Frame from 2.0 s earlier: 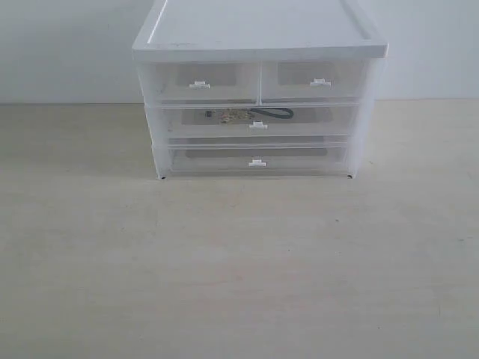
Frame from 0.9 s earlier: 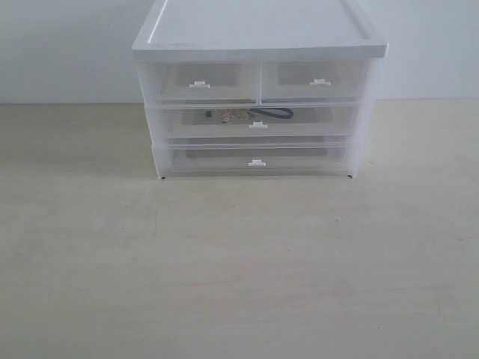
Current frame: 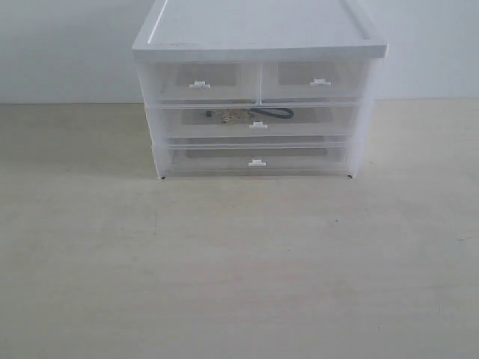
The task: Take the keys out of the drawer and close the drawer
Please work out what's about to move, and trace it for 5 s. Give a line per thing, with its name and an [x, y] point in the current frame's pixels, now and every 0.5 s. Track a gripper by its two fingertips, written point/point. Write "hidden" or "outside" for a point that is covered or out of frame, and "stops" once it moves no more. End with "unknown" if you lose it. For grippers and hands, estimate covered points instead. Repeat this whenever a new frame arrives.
robot's left gripper: outside [12, 30]/[15, 31] [98, 82]/[101, 84] [179, 86]/[181, 88] [181, 82]/[182, 85] stops
robot's right gripper: outside outside [406, 92]/[407, 93] [327, 132]/[327, 132] [303, 135]/[303, 135] [284, 145]/[284, 145] [272, 126]/[277, 140] [251, 123]/[257, 139] [254, 121]/[259, 138] [251, 121]/[257, 138] [243, 124]/[245, 128]

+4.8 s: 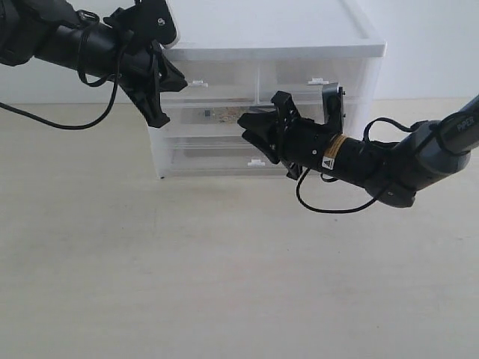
keychain with gold rings and black strap: [246, 114] [246, 116] [246, 117] [246, 118] [246, 118] [246, 118] [246, 118] [245, 118] [245, 118] [244, 125] [243, 132]
wide clear plastic drawer: [257, 123] [257, 125] [257, 127] [257, 129] [257, 129] [257, 129] [257, 128] [257, 127] [257, 128] [257, 133] [257, 139]
robot's right gripper: [241, 117]/[246, 130] [244, 126]/[244, 127] [249, 137]/[249, 137] [251, 132]/[251, 132] [252, 122]/[262, 147] [253, 123]/[261, 139] [257, 120]/[264, 135] [261, 130]/[261, 131] [259, 132]/[260, 132] [260, 140]/[260, 140] [255, 138]/[256, 138]

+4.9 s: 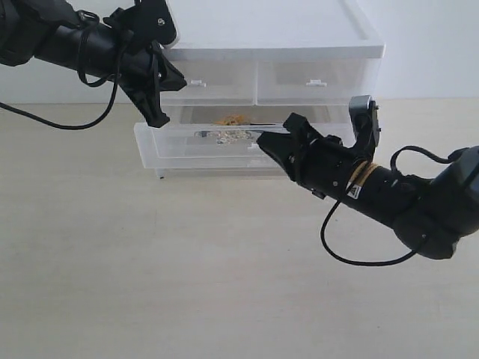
robot's left gripper: [181, 81]/[182, 84] [181, 81]/[182, 84] [182, 59]/[183, 62] [185, 63]/[186, 66] stops
robot's right gripper: [262, 142]/[262, 142] [226, 155]/[226, 156] [288, 132]/[322, 115] [287, 66]/[319, 53] [297, 64]/[328, 44] [280, 69]/[311, 57] [248, 77]/[280, 72] [326, 147]/[350, 116] [309, 149]/[320, 126] [282, 137]/[287, 117] [271, 150]/[279, 118]

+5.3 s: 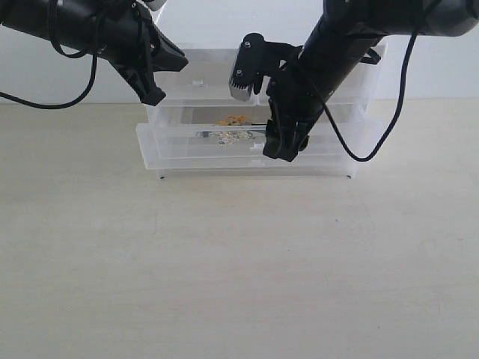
keychain with gold rings and black strap: [244, 131] [244, 133] [248, 139] [246, 145] [247, 153] [247, 153] [247, 153] [247, 152] [247, 155] [246, 159] [246, 162]
wide clear plastic drawer: [259, 139] [259, 140] [261, 144] [260, 149] [262, 156] [262, 157] [262, 157] [262, 156] [262, 157] [262, 160] [262, 162]
robot's left gripper: [185, 63]/[186, 65] [185, 63]/[186, 65] [185, 63]/[186, 65] [185, 63]/[186, 65] [185, 63]/[186, 66] [185, 63]/[186, 66] [185, 63]/[186, 66] [188, 55]/[189, 57] [188, 79]/[189, 81] [189, 73]/[190, 75] [189, 73]/[190, 75]
robot's right gripper: [270, 153]/[277, 120] [275, 141]/[276, 137] [280, 147]/[280, 143] [275, 152]/[275, 148] [278, 166]/[279, 163] [279, 167]/[279, 164] [279, 167]/[279, 163] [278, 165]/[279, 162] [277, 163]/[277, 159] [277, 164]/[278, 161] [275, 175]/[276, 171]

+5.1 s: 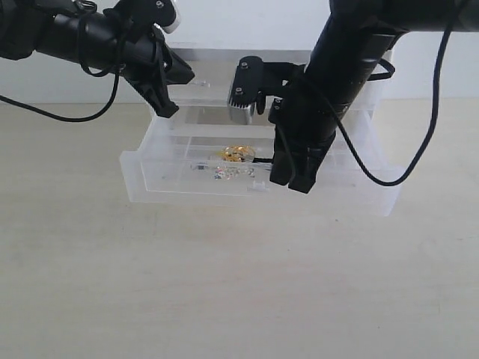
keychain with gold rings and black strap: [245, 163] [245, 165] [246, 163] [247, 159] stops
robot's right gripper: [276, 177]/[277, 174] [273, 182]/[275, 173] [257, 165]/[267, 144] [237, 118]/[253, 101] [232, 130]/[249, 115] [231, 145]/[247, 132] [228, 151]/[247, 136] [223, 154]/[249, 135] [221, 153]/[251, 142] [226, 154]/[257, 143] [237, 150]/[248, 146]

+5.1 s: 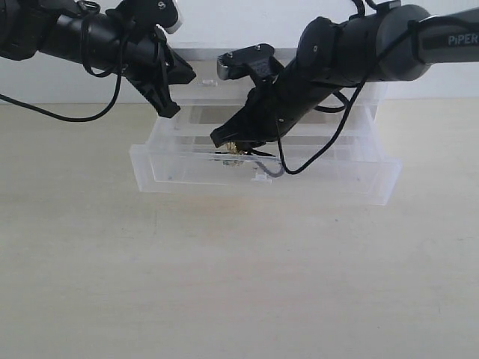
keychain with gold rings and black strap: [247, 156] [255, 127] [266, 139] [277, 154] [289, 169] [270, 241] [263, 265] stops
wide clear plastic drawer: [264, 156] [264, 156] [264, 156] [264, 156] [264, 156] [264, 156] [265, 156] [266, 156] [266, 153] [265, 147] [265, 142]
robot's left gripper: [190, 72]/[191, 74] [190, 72]/[191, 74] [190, 72]/[191, 74] [190, 72]/[191, 74] [190, 72]/[191, 74] [190, 72]/[191, 74] [190, 49]/[191, 51] outside [185, 181]/[186, 183] [173, 189]/[174, 191] [186, 157]/[187, 159]
robot's right gripper: [241, 148]/[243, 147] [241, 101]/[242, 101] [247, 44]/[248, 44] [262, 84]/[263, 84] [261, 133]/[262, 133] [254, 113]/[254, 113] [276, 184]/[304, 174] [318, 209]/[318, 209] [342, 202]/[342, 202] [334, 184]/[334, 184] [323, 150]/[323, 150]

